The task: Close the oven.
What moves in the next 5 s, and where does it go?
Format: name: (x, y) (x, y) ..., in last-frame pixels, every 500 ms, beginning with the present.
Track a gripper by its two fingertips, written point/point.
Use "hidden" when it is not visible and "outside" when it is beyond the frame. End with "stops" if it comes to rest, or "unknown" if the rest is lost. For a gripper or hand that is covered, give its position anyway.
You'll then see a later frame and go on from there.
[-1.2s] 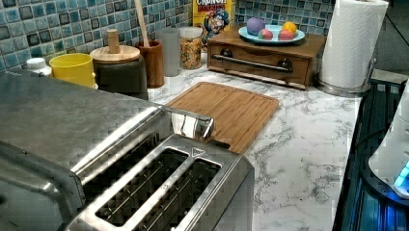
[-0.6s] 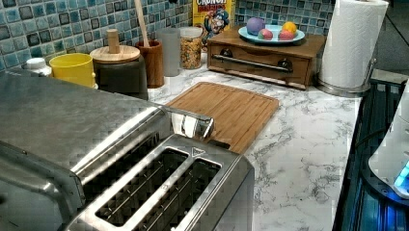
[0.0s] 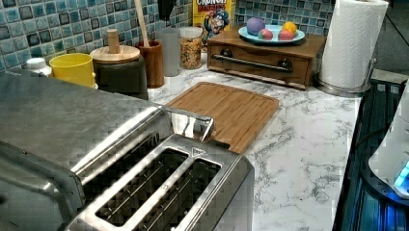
stainless steel toaster oven door: (153, 129) (153, 129) (153, 129) (153, 129) (153, 129) (153, 129) (151, 127) (149, 124) (143, 118) (133, 113) (121, 109)
black robot gripper: (164, 20)/(167, 19) (172, 39)/(175, 37) (170, 65)/(173, 62) (174, 94)/(177, 91) (179, 107)/(182, 104) (181, 114)/(184, 111) (176, 115)/(179, 112) (171, 114)/(175, 111) (168, 104)/(172, 101) (157, 98)/(161, 96) (142, 95)/(146, 92)

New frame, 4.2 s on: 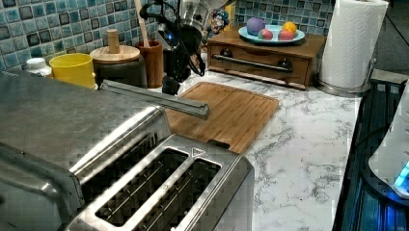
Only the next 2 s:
stainless steel toaster oven door: (141, 115) (128, 112) (116, 108) (106, 105) (105, 105)
black robot gripper: (167, 100)/(171, 98) (151, 97)/(155, 94) (135, 93)/(140, 91) (118, 90)/(122, 87) (102, 88)/(107, 86)

